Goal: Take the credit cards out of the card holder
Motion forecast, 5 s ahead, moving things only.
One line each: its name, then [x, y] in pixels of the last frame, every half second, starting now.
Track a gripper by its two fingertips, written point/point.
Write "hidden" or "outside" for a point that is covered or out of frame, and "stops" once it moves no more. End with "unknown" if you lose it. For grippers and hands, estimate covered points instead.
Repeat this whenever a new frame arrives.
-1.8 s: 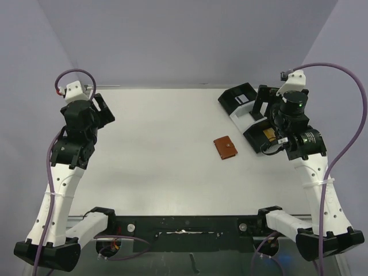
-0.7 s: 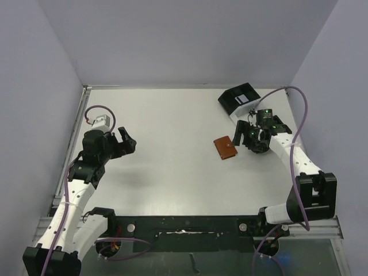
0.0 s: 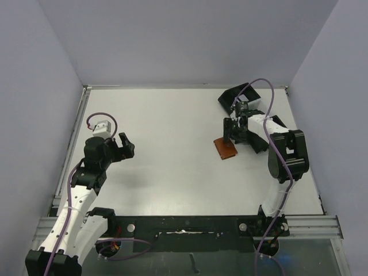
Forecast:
brown leather card holder: [225, 148] [208, 168] [198, 180] stops
black and white three-compartment tray: [252, 117] [253, 117] [253, 117] [252, 117] [252, 117] [252, 117] [250, 118] [239, 122] [222, 130] [210, 135] [202, 138]
robot's right gripper: [224, 142]/[233, 143] [198, 168]/[207, 166] [227, 116]/[242, 121] [239, 98]/[250, 106] [240, 101]/[249, 107] [239, 101]/[246, 106] [238, 105]/[242, 107] [222, 124]/[226, 125] [204, 139]/[207, 139] [192, 145]/[196, 145] [187, 148]/[192, 148]

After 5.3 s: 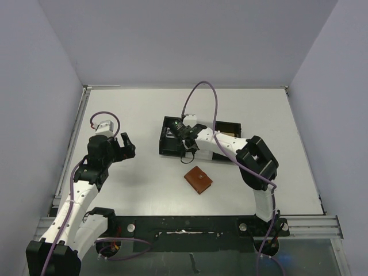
brown leather card holder: [198, 180] [198, 180] [198, 180] [198, 180] [198, 180] [198, 180] [198, 180] [197, 180] [195, 182] [191, 185] [191, 186]
robot's left gripper: [116, 149]/[134, 146] [117, 150]/[135, 147] [118, 150]/[135, 147] [118, 150]/[136, 148] [118, 150]/[136, 148] [119, 150]/[136, 148] [130, 151]/[146, 150] [132, 151]/[147, 151] [159, 171]/[172, 171] [171, 180]/[181, 180] [167, 175]/[177, 173]
robot's right gripper: [183, 148]/[188, 148] [183, 150]/[188, 151] [179, 146]/[190, 146] [182, 147]/[195, 148] [176, 149]/[188, 149] [176, 150]/[187, 148] [197, 173]/[207, 171] [198, 176]/[204, 174] [196, 177]/[197, 177] [194, 179]/[196, 180] [186, 179]/[191, 178]

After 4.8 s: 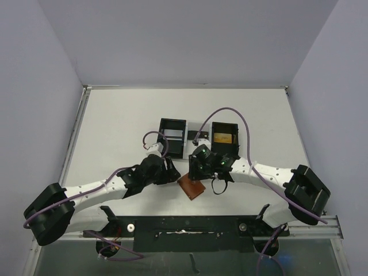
brown leather card holder: [191, 186] [191, 186] [194, 187] [198, 187] [201, 188] [201, 186] [198, 184] [196, 183] [195, 183] [192, 182] [190, 182]
robot's left gripper: [170, 176]/[180, 175] [164, 174]/[174, 172] [165, 176]/[174, 174] [173, 181]/[183, 180] [186, 185]/[196, 186] [197, 185]/[198, 185] [191, 180]/[192, 180] [190, 180]/[191, 180] [190, 180]/[191, 180] [177, 179]/[186, 180] [168, 170]/[179, 169]
robot's right gripper: [189, 176]/[194, 176] [187, 182]/[193, 180] [193, 181]/[197, 180] [199, 181]/[199, 181] [205, 182]/[206, 182] [205, 182]/[206, 182] [210, 179]/[210, 180] [200, 177]/[208, 179] [203, 182]/[205, 182] [203, 181]/[203, 181] [198, 175]/[198, 175]

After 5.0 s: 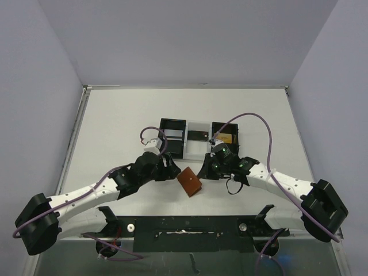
robot's left gripper: [169, 171]/[180, 170] [167, 171]/[177, 170] [172, 174]/[182, 172] [173, 176]/[181, 174] [162, 178]/[171, 176] [175, 177]/[184, 176] [174, 169]/[183, 168] [181, 175]/[189, 174] [189, 180]/[195, 179] [195, 178]/[201, 178] [199, 182]/[202, 182]
robot's right gripper: [199, 176]/[199, 176] [196, 174]/[196, 174] [193, 173]/[193, 173] [191, 173]/[192, 173] [199, 176]/[199, 176] [213, 187]/[213, 187] [211, 185]/[211, 185] [211, 185]/[211, 185] [210, 185]/[211, 185] [209, 182]/[212, 183] [206, 170]/[209, 171]

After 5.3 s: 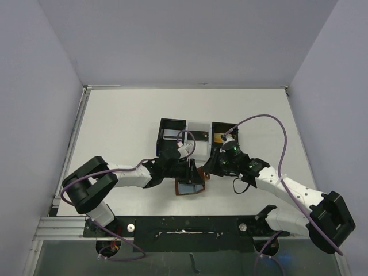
brown leather card holder: [190, 182] [194, 183] [194, 183] [194, 183] [195, 183] [196, 184] [198, 184] stops
robot's left gripper: [201, 183]/[204, 183] [200, 183]/[204, 183] [189, 177]/[194, 177] [184, 181]/[190, 180] [181, 180]/[188, 179] [185, 181]/[191, 180] [188, 181]/[193, 180] [191, 180]/[195, 179] [192, 181]/[195, 181] [195, 181]/[198, 180] [203, 176]/[207, 175]
robot's right gripper: [202, 169]/[204, 170] [203, 175]/[205, 176] [205, 179]/[206, 180] [203, 179]/[205, 180] [203, 179]/[205, 180] [201, 180]/[204, 181] [199, 181]/[201, 182] [198, 181]/[200, 182] [198, 181]/[200, 181] [204, 173]/[207, 174] [214, 176]/[216, 177]

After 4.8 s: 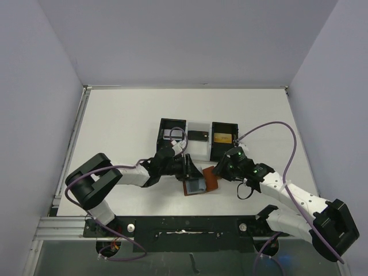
robot's left gripper: [200, 178]/[203, 177] [204, 179]/[208, 178] [203, 184]/[204, 183] [203, 181]/[205, 181] [197, 181]/[199, 181] [173, 169]/[176, 168] [161, 169]/[170, 166] [159, 170]/[168, 166] [165, 172]/[174, 169] [162, 175]/[171, 171] [157, 176]/[166, 172]
robot's right gripper: [213, 171]/[215, 173] [213, 183]/[215, 183] [211, 175]/[213, 176] [206, 168]/[207, 169] [202, 178]/[205, 180] [191, 176]/[201, 178] [186, 178]/[200, 179] [187, 178]/[197, 179] [187, 177]/[194, 178] [182, 177]/[194, 178] [183, 178]/[194, 178]

